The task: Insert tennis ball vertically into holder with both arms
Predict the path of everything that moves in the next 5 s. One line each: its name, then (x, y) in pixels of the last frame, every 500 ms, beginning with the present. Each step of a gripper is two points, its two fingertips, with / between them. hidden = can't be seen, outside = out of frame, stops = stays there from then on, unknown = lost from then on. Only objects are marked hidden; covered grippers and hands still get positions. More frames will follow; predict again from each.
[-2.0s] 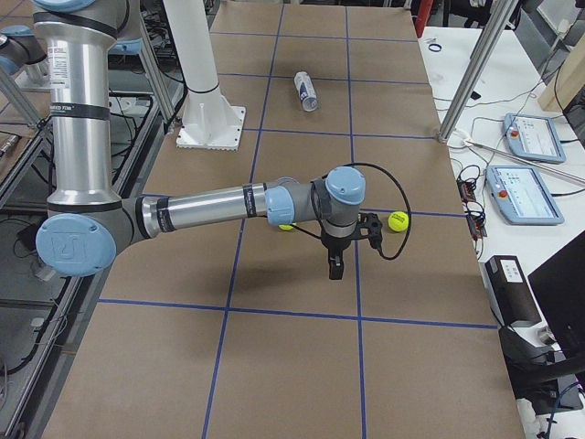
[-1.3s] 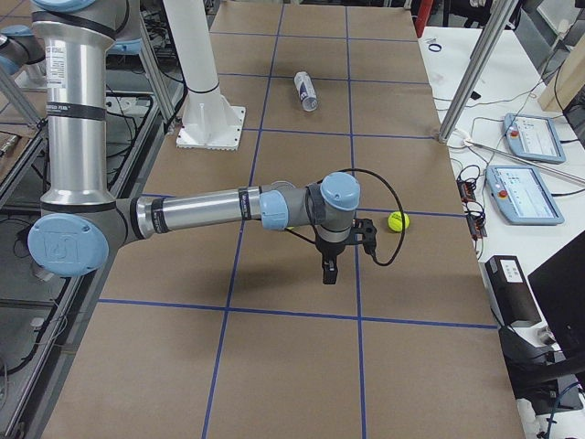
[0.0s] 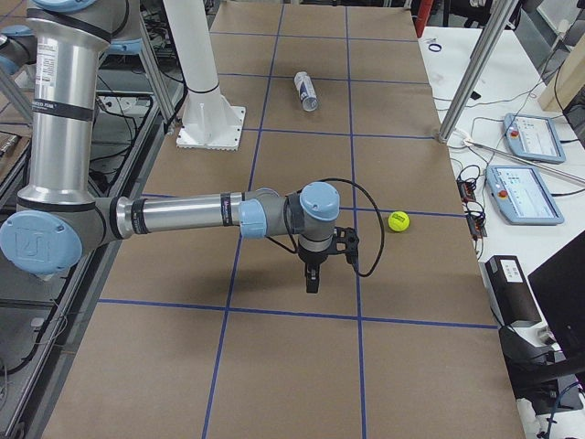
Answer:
robot's left gripper: outside/(334, 5) (345, 10)/(338, 15) (348, 38)/(334, 43) (336, 69)/(318, 73) (330, 88)/(311, 92) (326, 95)/(308, 99) (324, 99)/(306, 102) (322, 102)/(304, 105) stops

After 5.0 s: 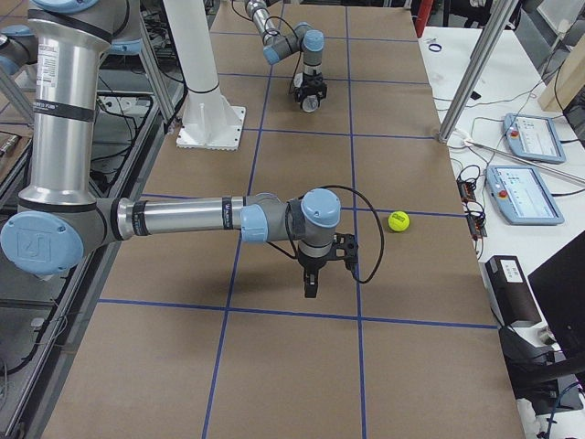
clear tennis ball can: (306, 92) (315, 92) (325, 91) (330, 92) (329, 95) (328, 98) (328, 99) (327, 100) (327, 101) stops
yellow tennis ball: hidden hidden hidden hidden hidden (286, 220) (286, 220) (287, 220) (288, 215) (294, 196) (307, 166)
robot's left gripper: (321, 106)/(306, 108) (339, 94)/(323, 98) (350, 79)/(334, 83) (344, 79)/(328, 83) (345, 78)/(330, 81) (345, 78)/(330, 82) (345, 78)/(329, 82) (344, 80)/(329, 83) (344, 81)/(329, 85) stops
robot's right gripper: (309, 265)/(309, 293) (311, 264)/(313, 293) (314, 262)/(318, 290) (313, 246)/(319, 273) (309, 204)/(310, 228) (293, 204)/(292, 226) (287, 208)/(286, 230) (288, 209)/(288, 231) (288, 210)/(287, 225) (298, 192)/(297, 208) (318, 152)/(316, 166)

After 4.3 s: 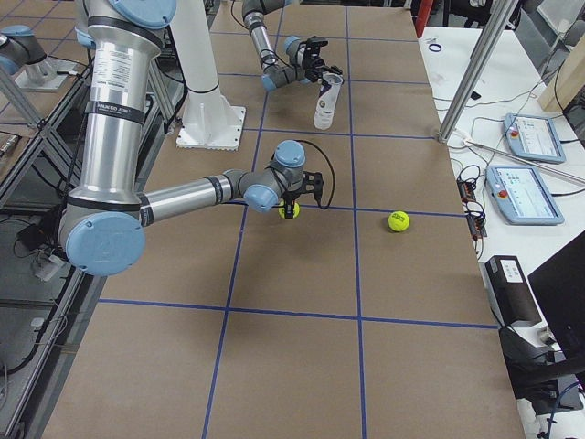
clear tennis ball can: (327, 101) (325, 103) (323, 106) (321, 108) (319, 110) stops
yellow tennis ball: (289, 209) (302, 179) (314, 148) (325, 120) (324, 107) (323, 97) (322, 91) (321, 87) stops
robot's left gripper: (344, 81)/(329, 85) (343, 83)/(328, 87) (340, 85)/(325, 90) (336, 89)/(321, 95) (334, 92)/(318, 97) stops
robot's right gripper: (290, 202)/(290, 217) (310, 171)/(309, 186) (324, 131)/(322, 145) (326, 113)/(323, 126) (325, 100)/(322, 113) (325, 90)/(321, 103) (324, 85)/(319, 97) (322, 81)/(318, 93) (322, 76)/(317, 89) stops

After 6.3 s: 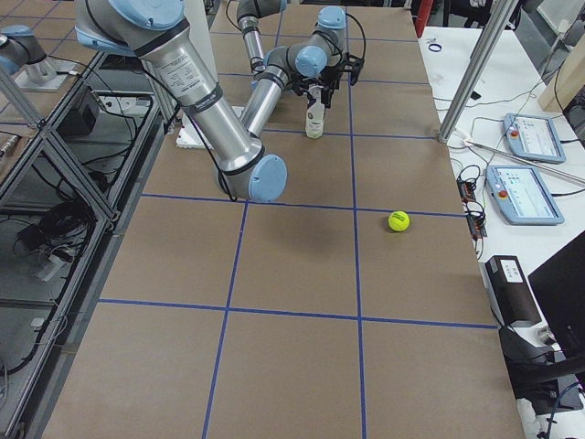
yellow tennis ball: (399, 221) (399, 221) (399, 221) (399, 221) (399, 221) (399, 220) (394, 185) (364, 136) (324, 82) (322, 81) (320, 79)
robot's right gripper: (336, 92)/(328, 110) (371, 147)/(367, 164) (399, 191)/(397, 208) (403, 207)/(401, 223) (401, 214)/(399, 229) (402, 217)/(400, 229) (396, 179)/(394, 191) (349, 112)/(342, 124) (326, 79)/(319, 91) (322, 73)/(314, 85) (321, 74)/(313, 86)

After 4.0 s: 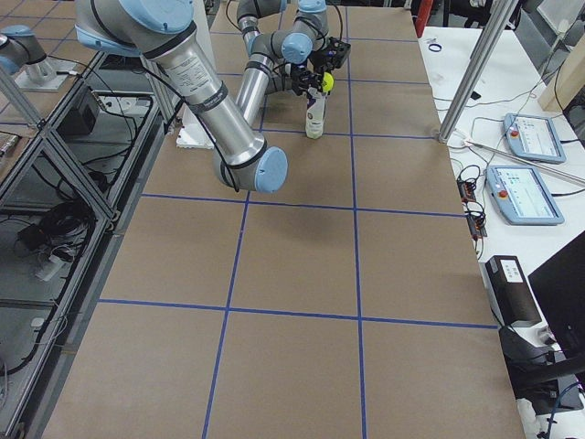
yellow tennis ball: (324, 82) (322, 81) (320, 79) (318, 80) (317, 94) (316, 108) (315, 114) stops
robot's left gripper: (330, 93)/(313, 99) (330, 93)/(313, 99) (330, 93)/(313, 98) (330, 92)/(313, 98) (330, 92)/(313, 97) (326, 67)/(307, 71) (344, 30)/(330, 36) (372, 10)/(367, 19) outside/(370, 4) outside/(356, 6) (353, 2)/(351, 9)
robot's right gripper: (326, 79)/(319, 91) (322, 73)/(314, 85) (321, 74)/(313, 86) (321, 76)/(314, 88) (323, 74)/(313, 91) (324, 85)/(314, 101) (340, 124)/(333, 141) (358, 168)/(356, 187) (364, 195)/(364, 214) (362, 217)/(364, 240) (350, 230)/(353, 257)

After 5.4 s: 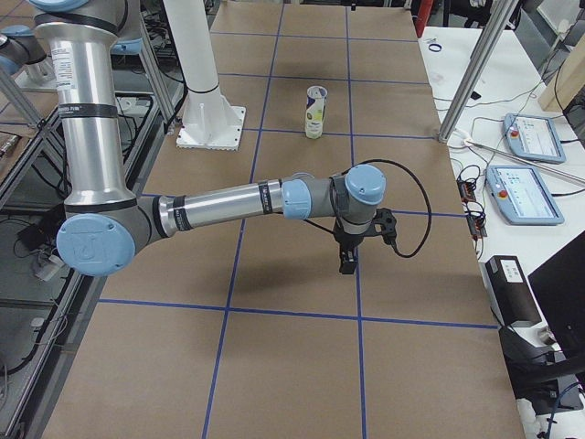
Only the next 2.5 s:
robot's left gripper: (354, 1)/(353, 8) outside/(346, 5) outside/(341, 5) stops

